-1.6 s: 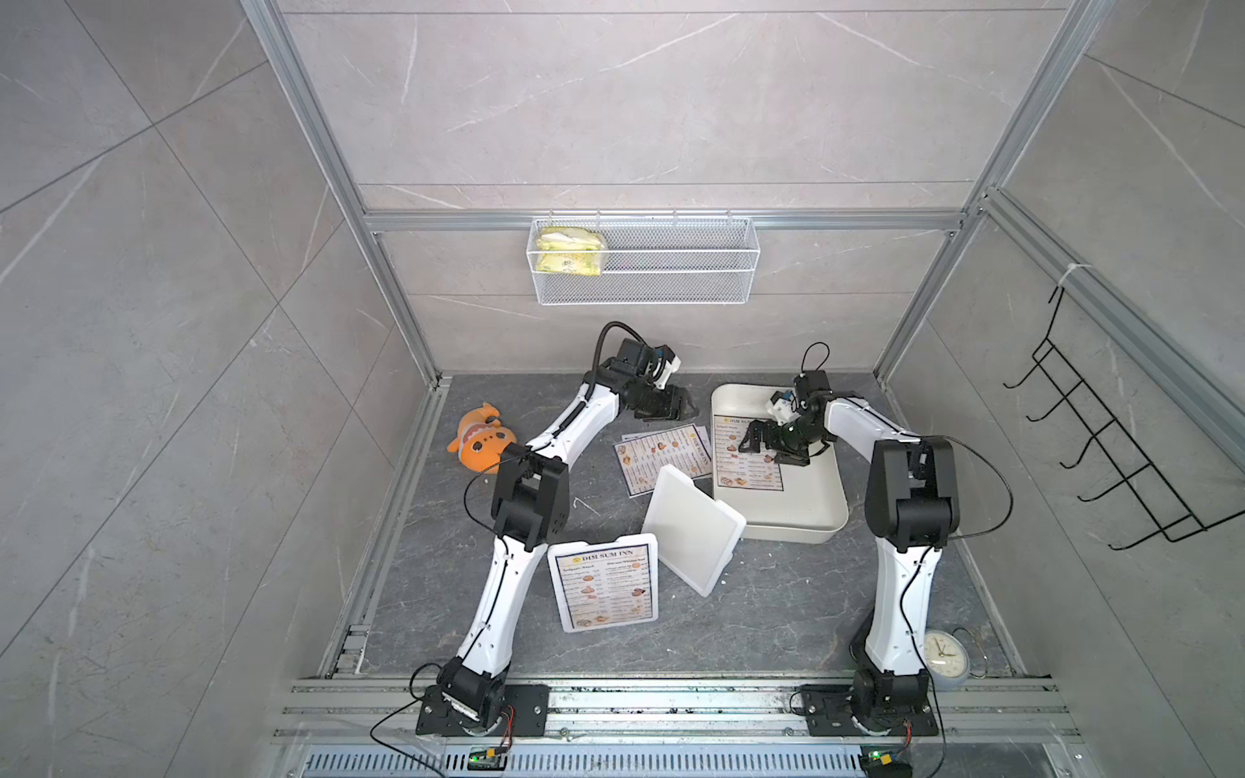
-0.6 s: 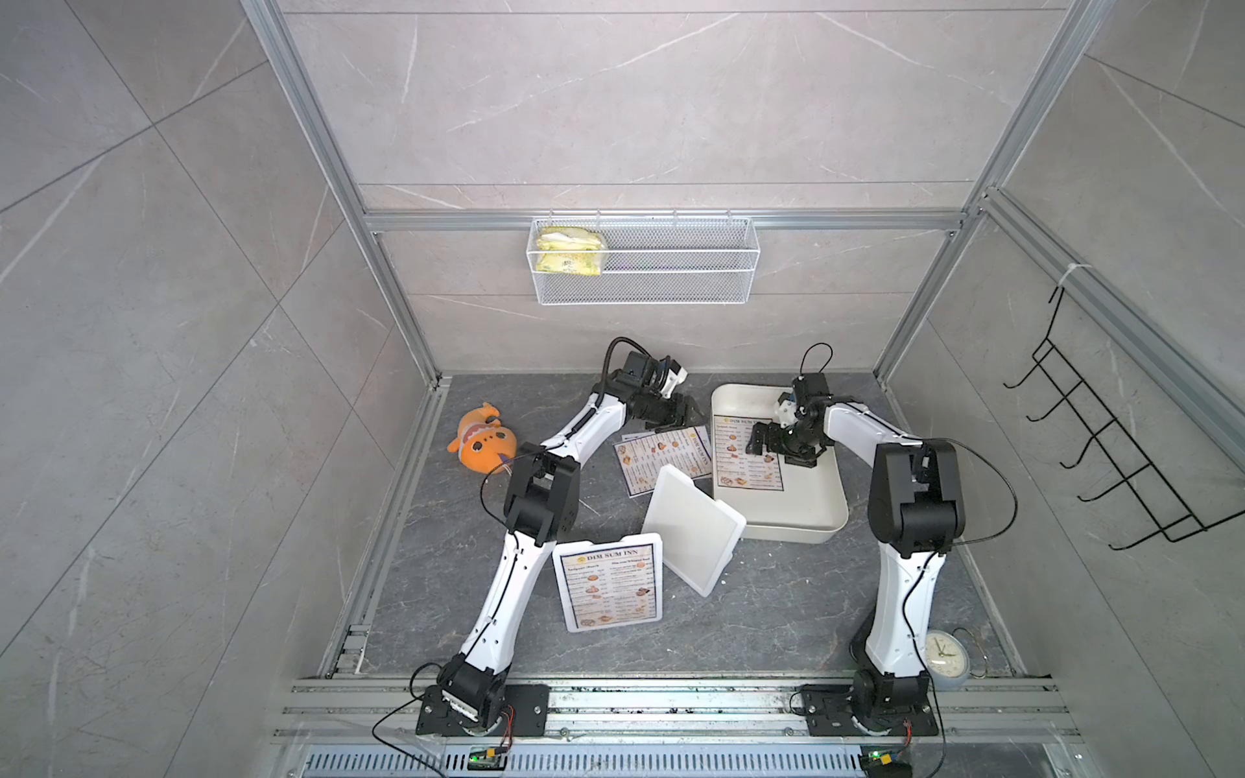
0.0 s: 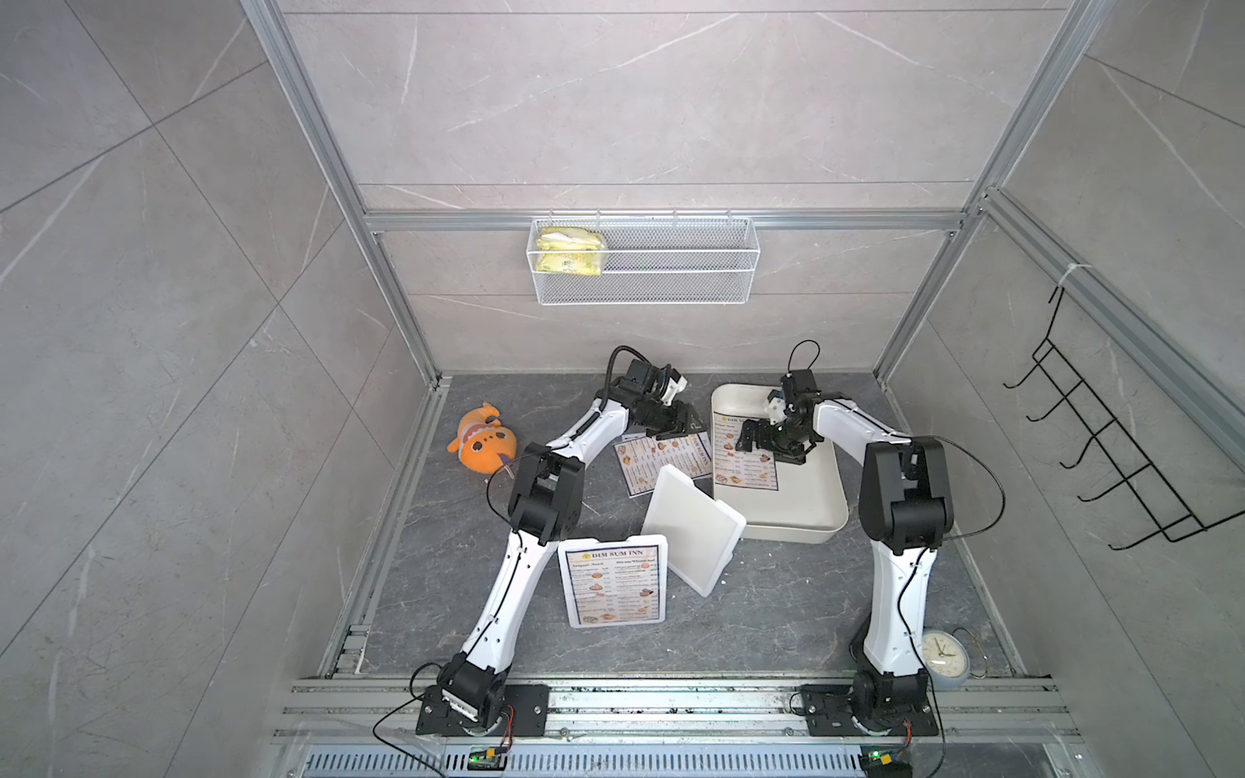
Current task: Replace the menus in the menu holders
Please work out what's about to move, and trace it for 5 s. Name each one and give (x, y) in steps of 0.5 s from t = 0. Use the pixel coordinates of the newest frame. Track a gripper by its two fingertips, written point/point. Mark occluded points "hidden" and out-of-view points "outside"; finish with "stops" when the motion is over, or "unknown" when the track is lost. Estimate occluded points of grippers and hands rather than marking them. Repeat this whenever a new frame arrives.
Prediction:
robot's left gripper: (691, 433)/(708, 429) (688, 438)/(706, 434) (687, 435)/(705, 431) (688, 432)/(706, 428) (688, 432)/(706, 429) (686, 422)/(706, 416) (691, 399)/(709, 394) (700, 404)/(717, 402) stops
robot's right gripper: (736, 449)/(773, 458) (721, 446)/(757, 455) (771, 450)/(771, 450) (781, 459)/(782, 460) (762, 456)/(763, 456) (752, 455)/(753, 455) (748, 454)/(749, 454) (741, 452)/(742, 452) (732, 450)/(733, 450) (725, 451)/(726, 451) (724, 440)/(732, 444)

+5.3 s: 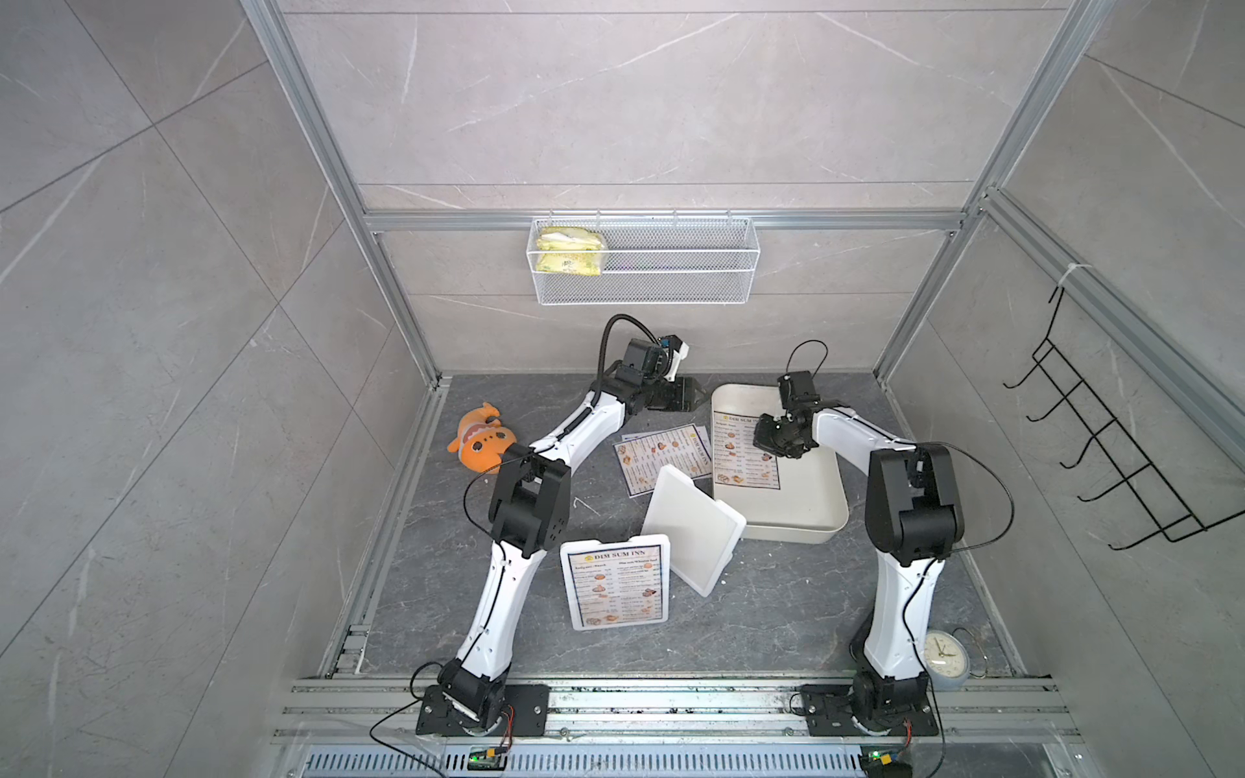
robot's left gripper: (694, 397)/(711, 397) (695, 412)/(714, 411) (698, 418)/(716, 416) (698, 418)/(718, 417) (700, 414)/(719, 412) (704, 410)/(720, 407) (709, 406)/(726, 403) (708, 399)/(724, 396) (713, 401)/(727, 400) (710, 405)/(723, 405) (712, 415)/(722, 416)
robot's right gripper: (760, 444)/(763, 445) (783, 452)/(783, 452) (764, 451)/(764, 451) (746, 448)/(747, 448) (728, 443)/(728, 444) (722, 442)/(722, 442) stops

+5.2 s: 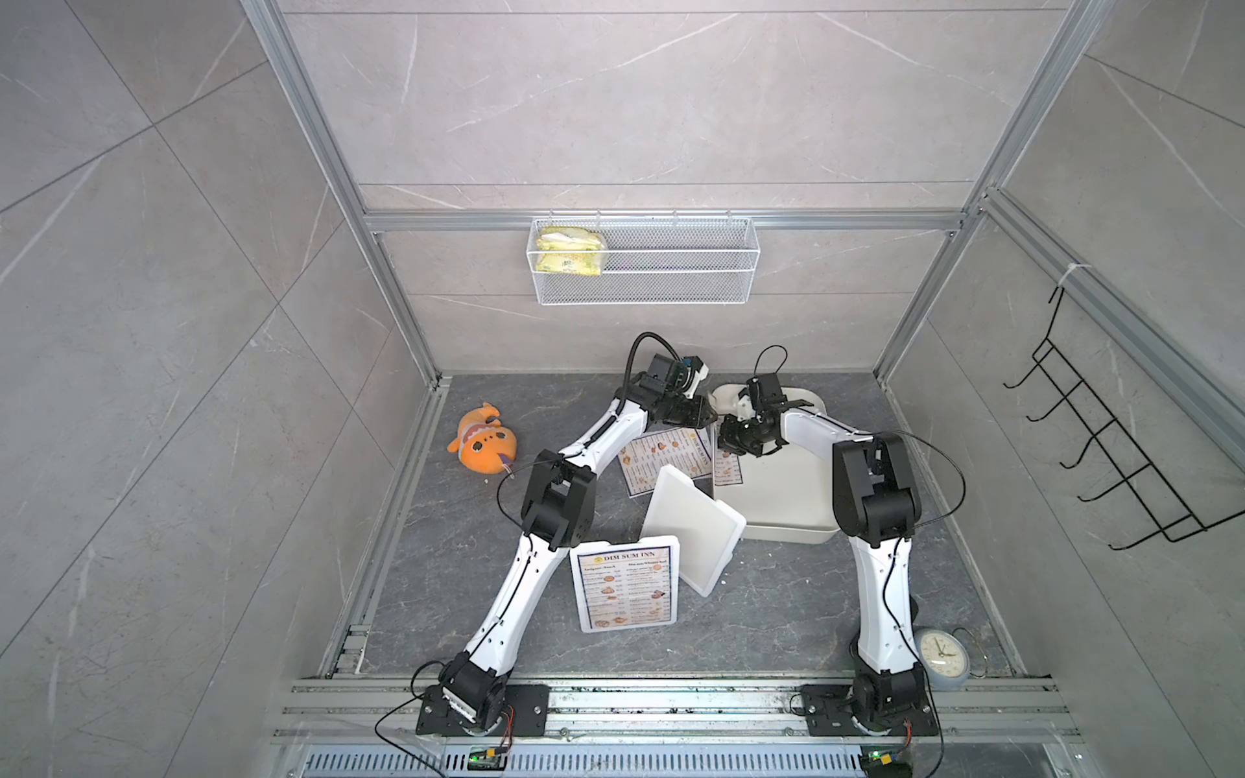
Dim Sum Inn menu sheet: (726, 445) (726, 445) (737, 445) (734, 400) (728, 380) (725, 369) (743, 393) (737, 396) (732, 412) (727, 429) (727, 437)
robot's left gripper: (712, 419)/(720, 419) (716, 420)/(717, 420) (723, 421)/(724, 421) (730, 382)/(731, 383) (705, 383)/(706, 385) (692, 372)/(692, 373) (692, 382)/(692, 384) (688, 382)/(689, 384) (686, 381)/(687, 382) (691, 396)/(692, 397) (696, 399)/(697, 402)
robot's right gripper: (716, 445)/(717, 445) (717, 446)/(718, 447) (753, 430)/(756, 431) (798, 403)/(832, 414) (793, 399)/(836, 394) (769, 410)/(793, 386) (763, 412)/(783, 386) (767, 404)/(770, 400) (754, 426)/(754, 426) (755, 437)/(755, 437) (754, 437)/(754, 436)

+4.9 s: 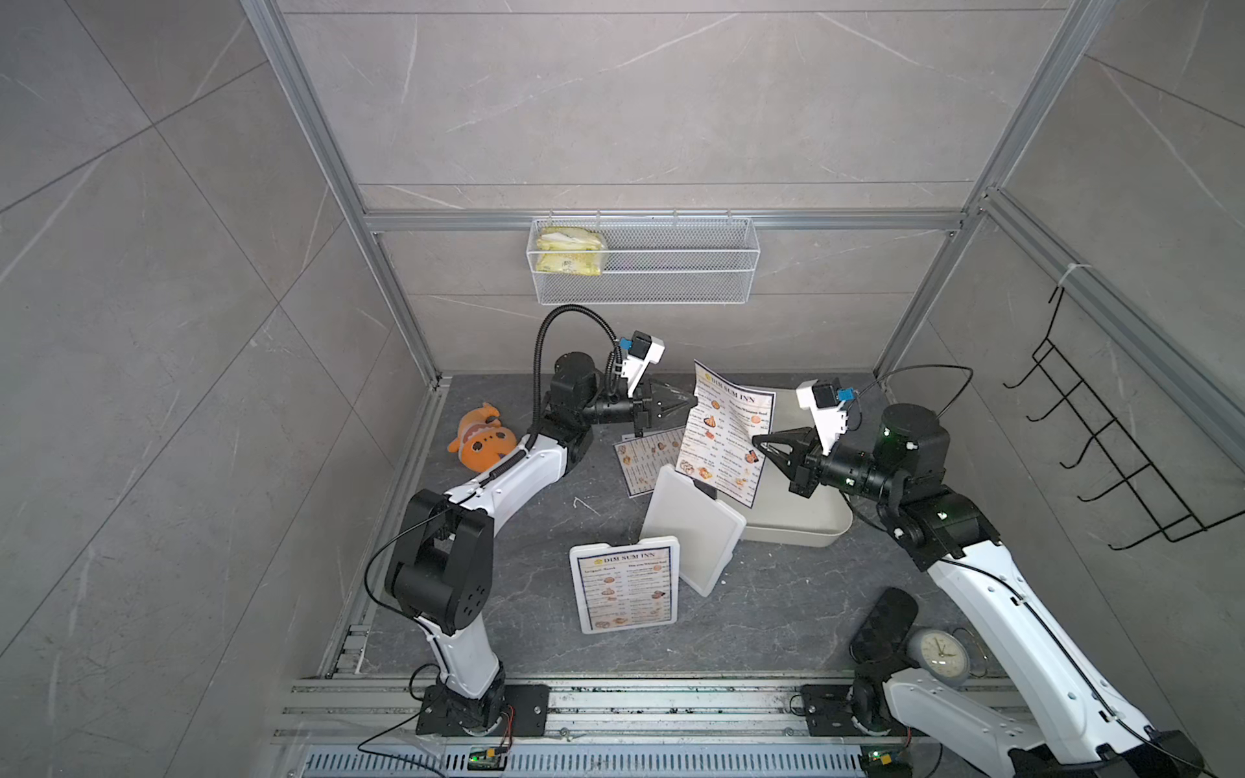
Dim Sum Inn menu sheet: (726, 436) (731, 441) (732, 445) (733, 448) (731, 450) (726, 451) (719, 448) (710, 443) (702, 447) stops
robot's left gripper: (695, 400)/(696, 401) (695, 396)/(697, 403) (689, 390)/(695, 405) (683, 384)/(692, 403) (680, 382)/(690, 403) (670, 375)/(685, 404) (664, 376)/(682, 406) (647, 373)/(670, 405) (638, 386)/(664, 416) stops
robot's right gripper: (754, 438)/(754, 438) (752, 442)/(753, 442) (755, 449)/(755, 449) (757, 452)/(758, 452) (755, 456)/(755, 456) (753, 456)/(753, 456) (745, 451)/(745, 451) (736, 446)/(736, 445) (725, 446)/(726, 446) (724, 449)/(724, 449) (732, 460)/(733, 460)

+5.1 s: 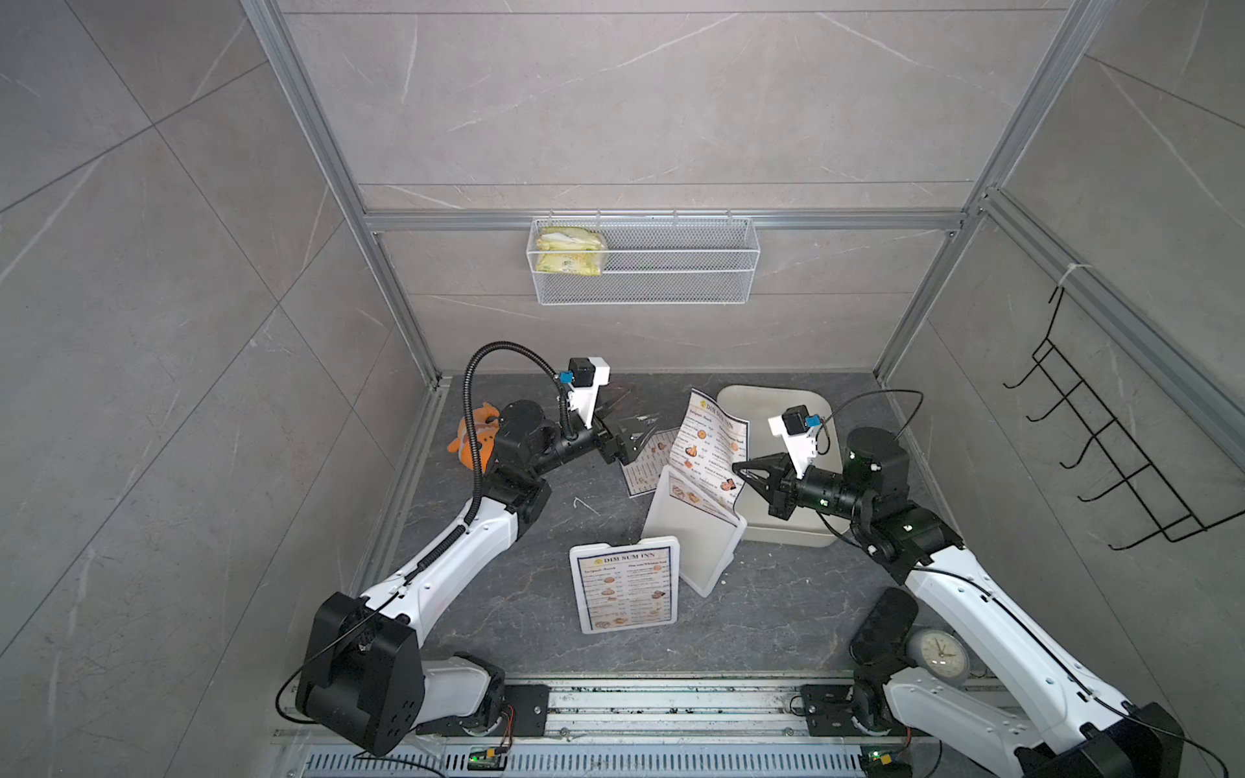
Dim Sum Inn menu sheet: (706, 455) (706, 459) (707, 461) (714, 467) (714, 470) (711, 471) (712, 474) (713, 480) (710, 489) (704, 500) (699, 511)
robot's left gripper: (636, 385)/(663, 415) (636, 386)/(663, 416) (635, 385)/(662, 416) (633, 387)/(661, 418) (631, 393)/(659, 423) (624, 401)/(653, 429) (621, 412)/(650, 439) (620, 413)/(650, 439) stops
robot's right gripper: (733, 466)/(734, 465) (732, 460)/(732, 459) (733, 466)/(734, 466) (738, 478)/(740, 476) (743, 493)/(753, 483) (738, 435)/(760, 431) (743, 440)/(743, 440) (749, 456)/(750, 456) (745, 464)/(747, 464) (734, 481)/(735, 481) (726, 495)/(742, 486)

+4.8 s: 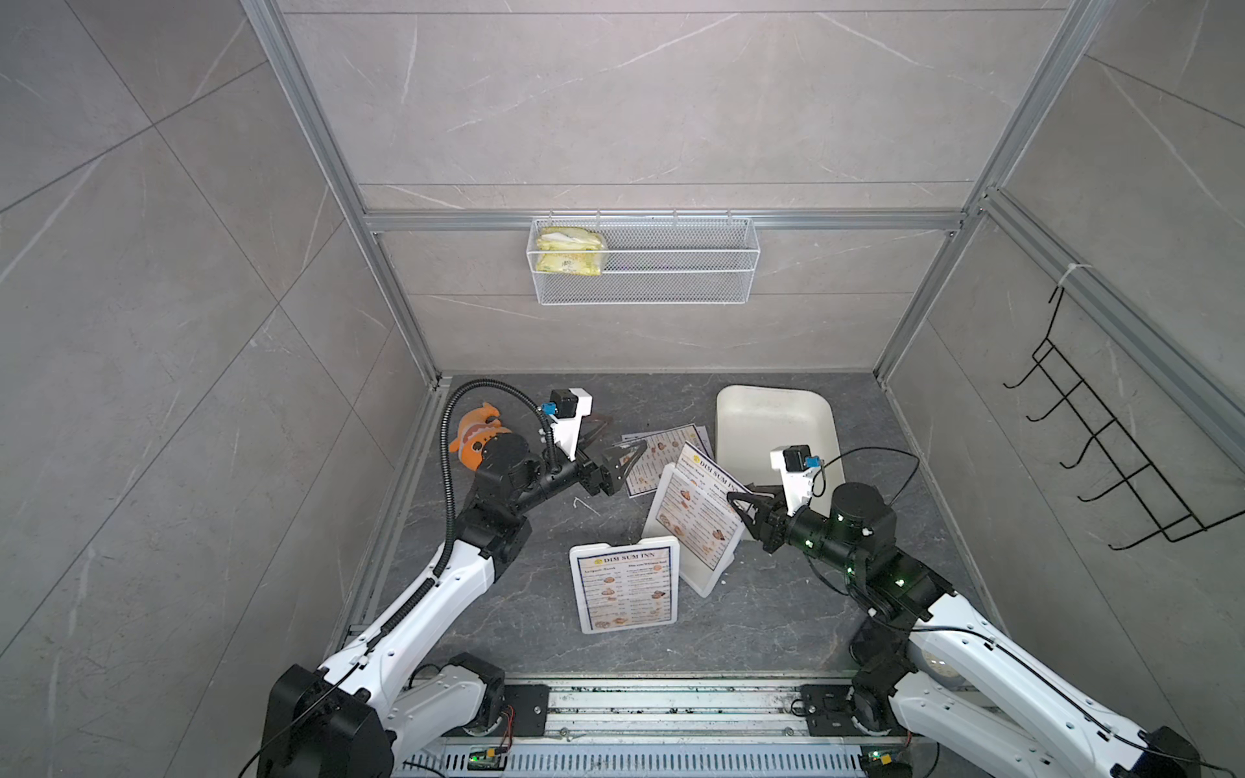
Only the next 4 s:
robot's left gripper: (612, 417)/(644, 443) (610, 419)/(641, 446) (609, 423)/(641, 449) (609, 427)/(640, 452) (584, 420)/(624, 442) (464, 500)/(517, 486) (462, 519)/(513, 508) (470, 495)/(520, 489) (459, 495)/(506, 486)
robot's right gripper: (728, 495)/(738, 489) (736, 459)/(742, 456) (722, 471)/(723, 471) (709, 488)/(710, 488) (726, 472)/(742, 466) (786, 464)/(832, 464) (783, 491)/(833, 491) (788, 481)/(836, 482) (787, 478)/(835, 479)

